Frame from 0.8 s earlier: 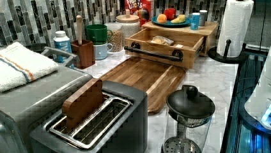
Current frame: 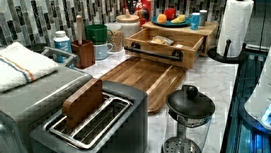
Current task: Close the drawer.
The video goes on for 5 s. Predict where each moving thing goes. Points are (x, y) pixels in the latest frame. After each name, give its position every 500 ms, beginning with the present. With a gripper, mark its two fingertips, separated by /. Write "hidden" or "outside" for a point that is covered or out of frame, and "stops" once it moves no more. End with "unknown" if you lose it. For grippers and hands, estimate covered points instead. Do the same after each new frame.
wooden drawer with black handle: (164, 47) (164, 47) (164, 47) (164, 47) (164, 47) (164, 47) (164, 47) (165, 47) (166, 46) (167, 45) (171, 41)
black robot gripper: (131, 14)/(133, 14) (131, 24)/(133, 24) (131, 34)/(133, 34) (130, 43)/(132, 42) (129, 50)/(130, 49) (138, 60)/(139, 59) (147, 71)/(149, 70) (148, 68)/(150, 67) (150, 64)/(151, 63) (151, 60)/(152, 59) (156, 53)/(158, 52)

